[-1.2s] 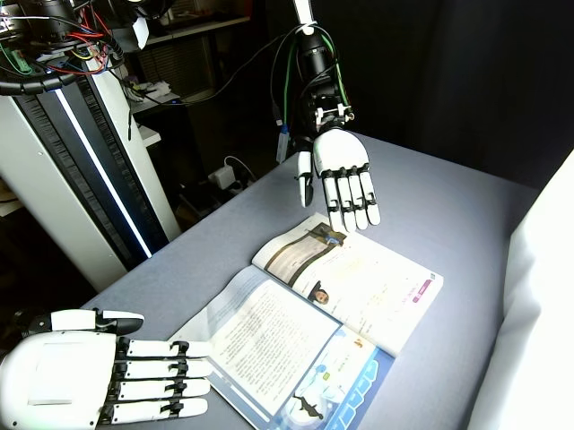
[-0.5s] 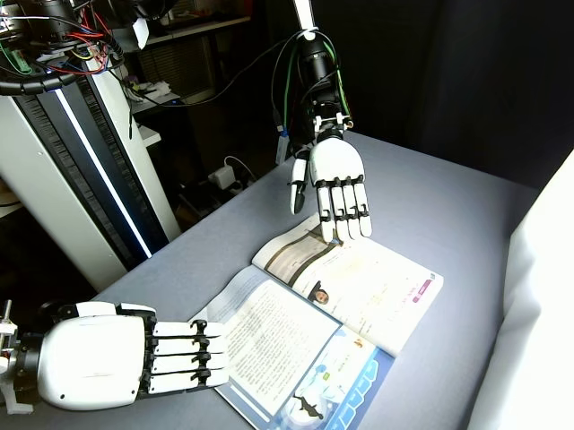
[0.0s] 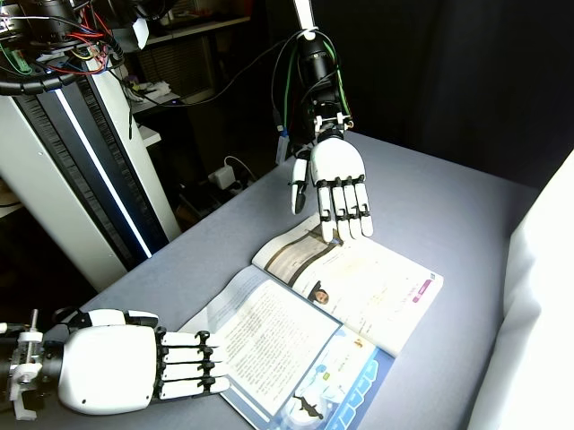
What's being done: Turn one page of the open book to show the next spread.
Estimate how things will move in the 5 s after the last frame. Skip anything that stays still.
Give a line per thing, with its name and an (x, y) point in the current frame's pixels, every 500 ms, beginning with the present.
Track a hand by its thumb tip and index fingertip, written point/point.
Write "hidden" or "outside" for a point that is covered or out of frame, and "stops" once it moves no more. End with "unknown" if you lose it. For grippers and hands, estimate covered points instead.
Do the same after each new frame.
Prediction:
printed book page: (282, 353) (282, 353) (298, 341) (321, 328) (343, 293) (352, 280) (354, 275) (353, 276) (350, 279) stops
left robot hand: (158, 320)/(224, 340) (165, 320)/(230, 339) (185, 311)/(248, 327) (213, 297)/(274, 309) (244, 260)/(307, 263) (263, 220)/(331, 214) (265, 188)/(342, 174) (246, 200)/(329, 191) (209, 245)/(293, 253) (183, 260)/(260, 274) (170, 276)/(243, 298)
right robot hand: (295, 213)/(328, 241) (300, 211)/(333, 236) (303, 206)/(339, 230) (304, 202)/(341, 225) (308, 197)/(346, 219) (309, 196)/(348, 217) (309, 196)/(348, 216) (316, 189)/(355, 205) (331, 171)/(374, 177) (332, 169)/(375, 167) (329, 183)/(377, 181)

